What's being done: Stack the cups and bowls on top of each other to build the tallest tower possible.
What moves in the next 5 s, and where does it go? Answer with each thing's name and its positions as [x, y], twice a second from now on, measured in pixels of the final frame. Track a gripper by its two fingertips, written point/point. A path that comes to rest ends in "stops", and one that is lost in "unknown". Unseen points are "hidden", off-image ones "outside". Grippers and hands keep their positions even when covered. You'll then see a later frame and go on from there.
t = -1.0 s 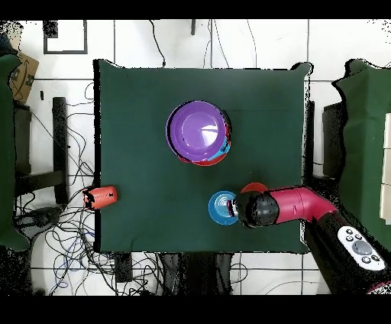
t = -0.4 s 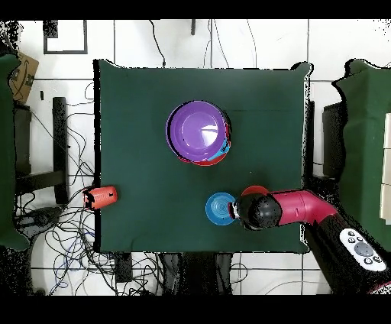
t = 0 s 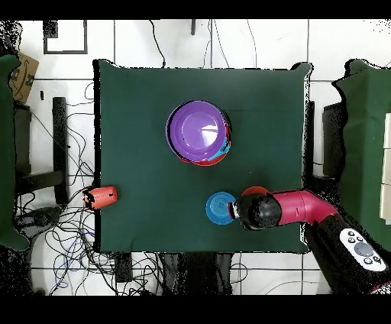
gripper: [234, 207]/[244, 204] [235, 205]/[245, 203] [240, 203]/[251, 201] [249, 198]/[260, 196] [255, 193]/[266, 189] [256, 189]/[267, 185] [255, 188]/[266, 184] stops

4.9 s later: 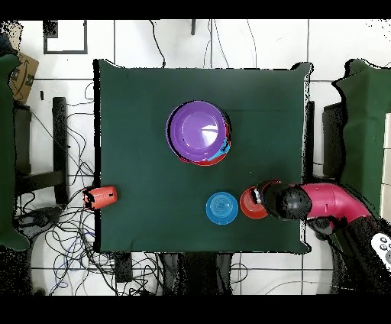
small red bowl: [256, 202] [256, 202] [256, 202] [256, 202] [257, 199] [255, 197] [256, 201] [257, 202] [255, 202] [253, 201] [276, 196]
gripper: [254, 188]/[264, 184] [254, 189]/[265, 184] [256, 188]/[266, 182] [254, 188]/[261, 180] [248, 188]/[255, 179] [246, 188]/[252, 179] [249, 188]/[255, 179] [251, 189]/[255, 182] [255, 187]/[255, 187] [259, 187]/[259, 187] [289, 185]/[289, 185]

